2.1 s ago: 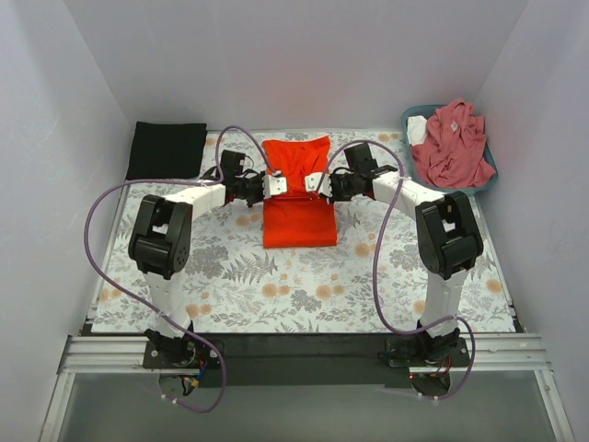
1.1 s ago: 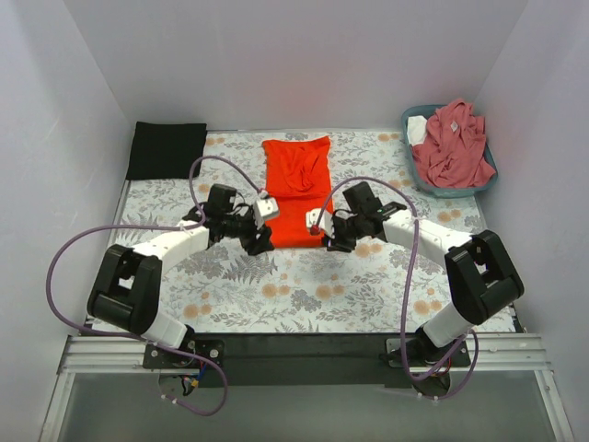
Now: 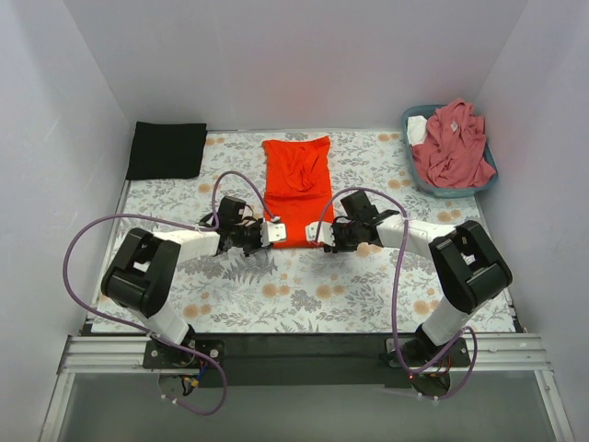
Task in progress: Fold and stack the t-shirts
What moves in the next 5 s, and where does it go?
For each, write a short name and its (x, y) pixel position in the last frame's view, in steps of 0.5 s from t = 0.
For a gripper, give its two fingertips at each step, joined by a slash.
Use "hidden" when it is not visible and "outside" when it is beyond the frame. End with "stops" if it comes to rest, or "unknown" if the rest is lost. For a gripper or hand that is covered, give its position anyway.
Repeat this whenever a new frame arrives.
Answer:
orange-red t-shirt: (298, 192) (298, 192) (296, 176) (296, 221) (298, 249) (298, 249) (298, 255) (298, 261) (298, 257) (297, 242) (293, 225)
robot's left gripper: (272, 243)/(272, 247) (271, 242)/(271, 245) (268, 206)/(269, 208) (260, 239)/(260, 242) (263, 220)/(263, 222) (270, 217)/(271, 218) (268, 229)/(268, 231) (259, 185)/(266, 193) (280, 246)/(286, 243) (269, 206)/(275, 201) (238, 200)/(244, 194)
robot's right gripper: (332, 248)/(331, 241) (331, 242)/(331, 242) (328, 204)/(328, 204) (334, 244)/(334, 244) (335, 225)/(335, 225) (335, 222)/(335, 222) (334, 234)/(334, 234) (331, 202)/(339, 188) (311, 251)/(319, 248) (315, 205)/(325, 202) (278, 219)/(285, 207)

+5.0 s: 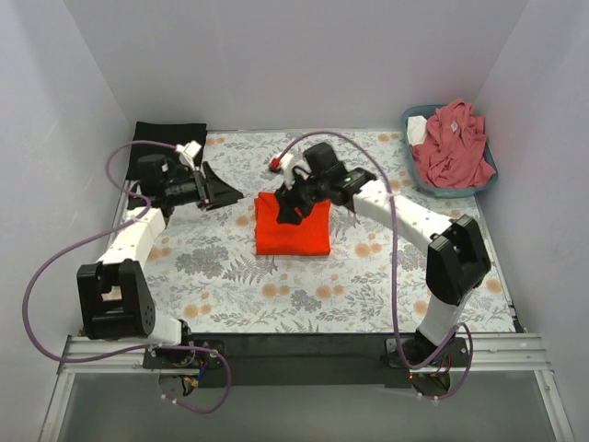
orange-red t-shirt: (293, 224) (293, 224) (293, 224) (293, 224) (294, 223) (294, 223) (290, 227) (289, 227) (258, 196) (221, 158) (215, 151)
robot's left gripper: (238, 200)/(244, 194) (204, 215)/(212, 200) (204, 219)/(212, 204) (206, 223)/(214, 208) (224, 230)/(233, 209) (249, 230)/(259, 207) (261, 222)/(268, 204) (268, 211)/(269, 207) (251, 178)/(253, 177) (214, 136)/(216, 136) (208, 126)/(210, 127)
robot's right gripper: (278, 219)/(285, 207) (269, 245)/(272, 234) (255, 252)/(257, 241) (259, 252)/(259, 252) (265, 242)/(265, 242) (261, 238)/(261, 238) (254, 233)/(254, 233) (252, 232)/(252, 232) (271, 225)/(284, 201) (294, 221)/(309, 198) (295, 223)/(309, 200)

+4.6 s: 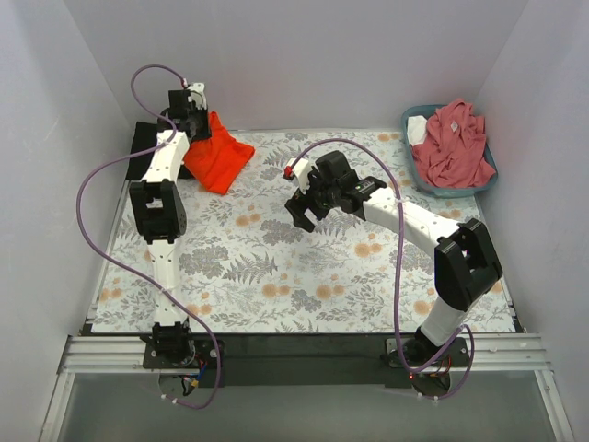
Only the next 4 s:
orange-red t-shirt: (216, 155) (214, 149) (206, 133) (198, 129) (185, 134) (178, 137) (167, 146) stops
robot's left gripper: (209, 132)/(211, 132) (207, 123)/(209, 123) (200, 106)/(203, 106) (191, 105)/(194, 106) (175, 106)/(177, 106) (166, 113)/(169, 113) (146, 114)/(164, 117) (139, 116)/(167, 119) (215, 155)/(242, 155)
robot's right gripper: (294, 223)/(309, 200) (295, 223)/(309, 200) (295, 224)/(309, 201) (295, 226)/(310, 203) (295, 228)/(309, 206) (294, 231)/(308, 210) (293, 233)/(307, 211) (302, 224)/(317, 204) (367, 195)/(392, 181)

